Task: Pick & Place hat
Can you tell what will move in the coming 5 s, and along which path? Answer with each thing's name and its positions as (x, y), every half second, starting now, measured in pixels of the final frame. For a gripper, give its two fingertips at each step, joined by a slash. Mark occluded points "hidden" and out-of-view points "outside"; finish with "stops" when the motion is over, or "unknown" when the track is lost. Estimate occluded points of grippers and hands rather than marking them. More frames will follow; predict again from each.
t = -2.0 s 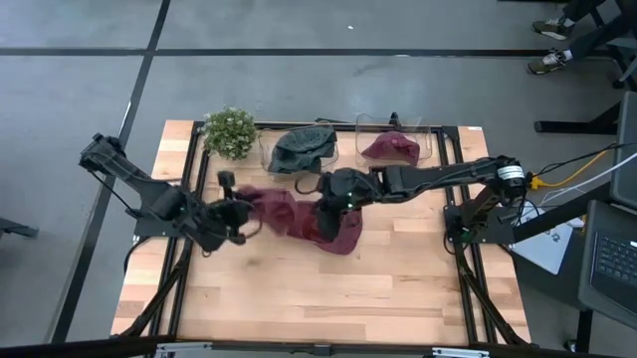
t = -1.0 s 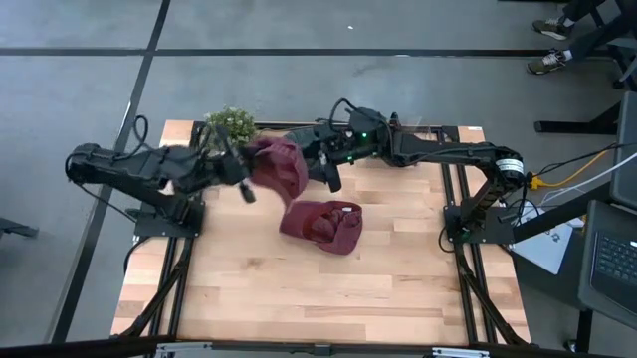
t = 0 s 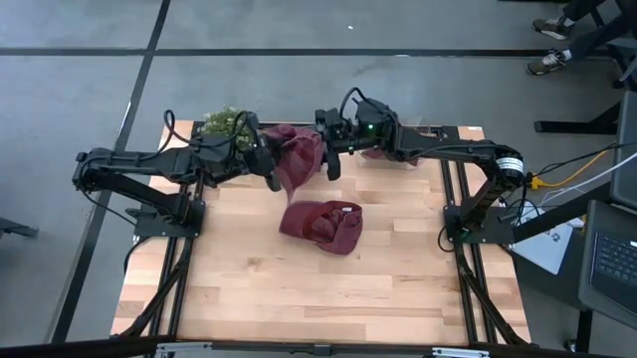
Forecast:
maroon baseball cap: (294, 155) (289, 153) (294, 153) (305, 153) (310, 151) (312, 154) (314, 166) (313, 148) (316, 144) (311, 153) (306, 162)
robot's left gripper: (297, 138)/(297, 139) (285, 133)/(285, 134) (269, 126)/(273, 136) (266, 146)/(269, 163) (277, 119)/(284, 136) (306, 149)/(309, 163) (293, 130)/(297, 141) (291, 115)/(296, 128) (313, 126)/(318, 139) (309, 132)/(316, 146) (303, 149)/(303, 150)
robot's right gripper: (291, 151)/(290, 145) (292, 148)/(292, 147) (296, 149)/(296, 148) (316, 142)/(316, 142) (319, 138)/(320, 138) (319, 143)/(319, 142) (319, 152)/(319, 152) (322, 135)/(322, 135) (321, 131)/(321, 130) (320, 132)/(321, 131) (319, 145)/(321, 136)

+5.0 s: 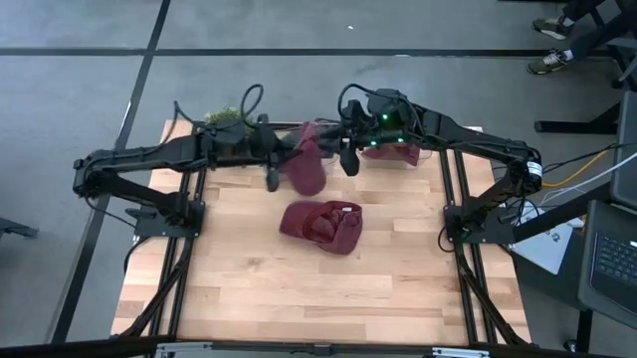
maroon baseball cap: (306, 162) (283, 188) (282, 209) (283, 214) (309, 218) (353, 222) (310, 180) (310, 152) (318, 142) (326, 142) (320, 152)
robot's left gripper: (303, 149)/(303, 150) (276, 177)/(276, 177) (281, 194)/(281, 195) (282, 193)/(282, 193) (277, 200)/(277, 200) (278, 195)/(275, 198) (290, 159)/(284, 172) (302, 135)/(306, 151) (309, 121)/(316, 137) (319, 124)/(324, 136) (317, 141)/(317, 142)
robot's right gripper: (319, 145)/(321, 136) (315, 159)/(312, 138) (301, 183)/(294, 162) (305, 187)/(302, 182) (317, 195)/(317, 195) (354, 195)/(354, 195) (328, 166)/(328, 166) (317, 128)/(317, 128) (316, 127)/(316, 127) (315, 130)/(315, 130) (319, 137)/(319, 136)

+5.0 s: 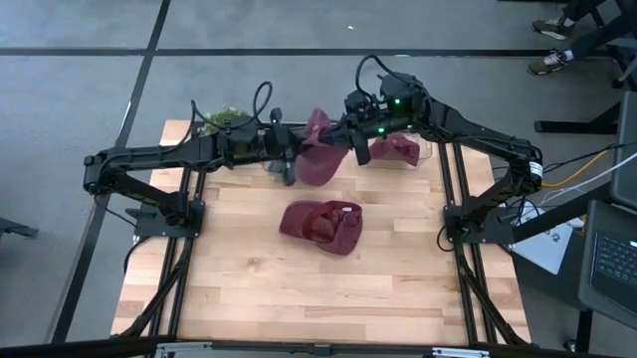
maroon baseball cap: (320, 152) (305, 186) (306, 185) (309, 187) (307, 184) (333, 154) (360, 124) (396, 111) (405, 110) (402, 115) (399, 119)
robot's left gripper: (317, 141)/(317, 142) (304, 176)/(304, 176) (305, 175)/(305, 176) (307, 176)/(307, 176) (306, 172)/(306, 173) (304, 155)/(304, 164) stops
robot's right gripper: (319, 137)/(319, 136) (325, 152)/(322, 139) (317, 160)/(315, 143) (307, 170)/(305, 154) (309, 160)/(309, 159) (330, 138)/(330, 137) (367, 104)/(367, 104) (401, 89)/(401, 88) (412, 90)/(412, 89) (407, 96)/(408, 96) (409, 98)/(410, 97)

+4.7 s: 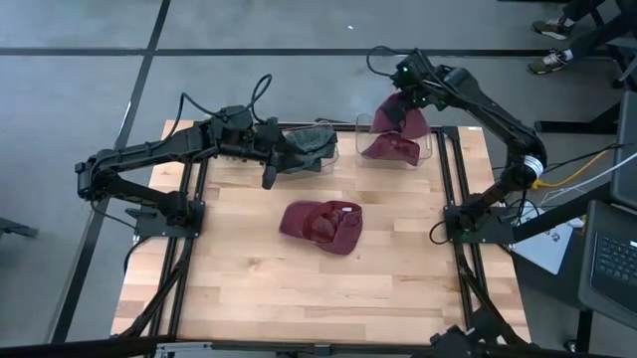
maroon baseball cap: (399, 118) (399, 119) (399, 121) (398, 126) (397, 130) (396, 131) (395, 133) (394, 137) (394, 141) stops
robot's right gripper: (404, 99)/(405, 98) (407, 99)/(407, 99) (400, 101)/(400, 100) (396, 116)/(396, 116) (395, 108)/(395, 108) (393, 105)/(394, 104) (402, 105)/(402, 104) (401, 126)/(402, 125) (402, 145)/(403, 145) (402, 153)/(404, 151) (393, 167)/(400, 158)

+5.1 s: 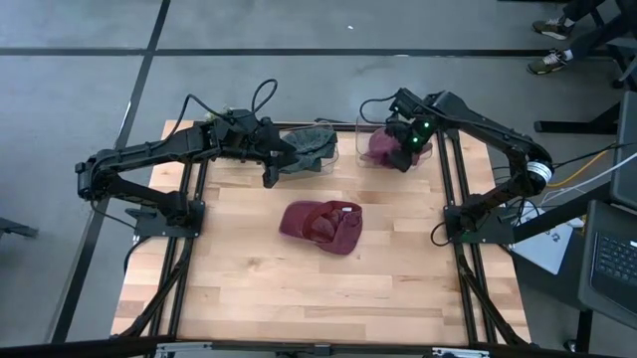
maroon baseball cap: (323, 226) (323, 226) (323, 226) (323, 226) (323, 226) (323, 226) (323, 226) (324, 226) (327, 228) (319, 221) (308, 210)
robot's left gripper: (296, 151)/(298, 160) (296, 151)/(298, 160) (296, 151)/(298, 160) (296, 150)/(298, 160) (300, 167)/(299, 177) (298, 201)/(294, 211) (292, 220)/(288, 231) (291, 235)/(284, 247) (290, 232)/(289, 234) (283, 225)/(283, 225) (271, 215)/(270, 215)
robot's right gripper: (393, 168)/(399, 159) (380, 127)/(386, 119) (397, 158)/(397, 158) (396, 156)/(397, 156) (400, 136)/(401, 134) (384, 168)/(386, 161) (357, 190)/(360, 182) (348, 193)/(352, 186) (348, 193)/(351, 186) (346, 192)/(349, 185) (338, 176)/(334, 164)

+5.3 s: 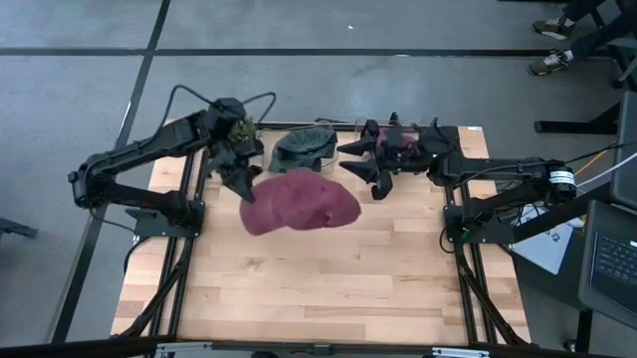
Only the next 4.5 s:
maroon baseball cap: (299, 201) (300, 175) (302, 148) (303, 141) (304, 134) (305, 135) (305, 139) (308, 146) (350, 171) (360, 169)
robot's left gripper: (255, 202)/(255, 202) (262, 169)/(261, 169) (269, 159)/(268, 159) (271, 154)/(271, 154) (275, 147)/(275, 147) (278, 151)/(278, 151) (279, 150)/(278, 150) (267, 157)/(267, 157) (275, 166)/(272, 168) (292, 151)/(286, 161)
robot's right gripper: (339, 163)/(336, 150) (345, 158)/(343, 142) (336, 143)/(341, 129) (336, 140)/(345, 121) (334, 131)/(344, 112) (332, 121)/(341, 107) (331, 126)/(331, 124) (347, 146)/(347, 145) (365, 156)/(364, 155) (360, 144)/(360, 144)

